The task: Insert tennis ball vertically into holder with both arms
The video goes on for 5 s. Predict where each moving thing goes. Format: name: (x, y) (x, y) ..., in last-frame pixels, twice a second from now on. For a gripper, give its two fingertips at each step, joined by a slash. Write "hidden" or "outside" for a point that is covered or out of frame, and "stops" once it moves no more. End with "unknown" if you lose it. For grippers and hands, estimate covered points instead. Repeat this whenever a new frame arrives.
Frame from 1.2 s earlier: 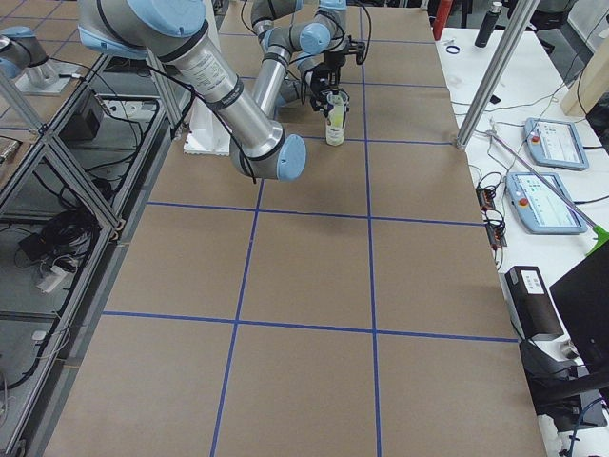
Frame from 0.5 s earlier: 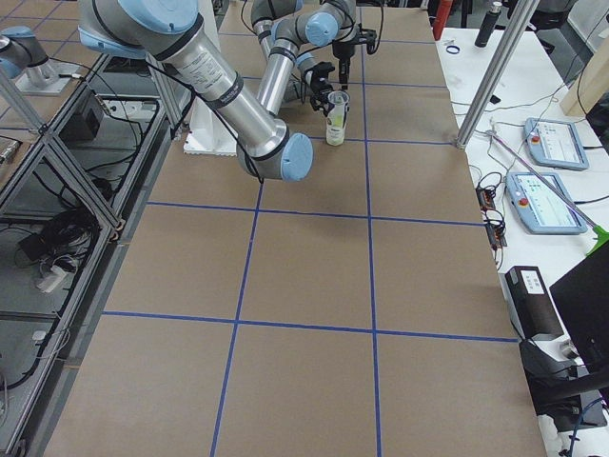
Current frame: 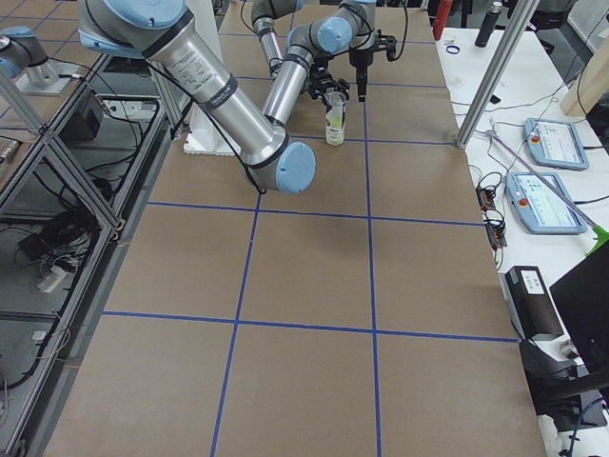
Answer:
robot's left gripper: (346, 100)/(326, 105) (352, 88)/(331, 94) (364, 71)/(346, 79) (372, 52)/(358, 62) (374, 36)/(362, 48) (375, 17)/(364, 28) (365, 10)/(355, 17) (367, 1)/(358, 11) outside outside outside
robot's right gripper: (361, 85)/(362, 102) (374, 111)/(378, 128) (381, 160)/(390, 179) (372, 216)/(383, 240) (354, 270)/(366, 299) (347, 295)/(358, 326) (346, 296)/(357, 327) stops

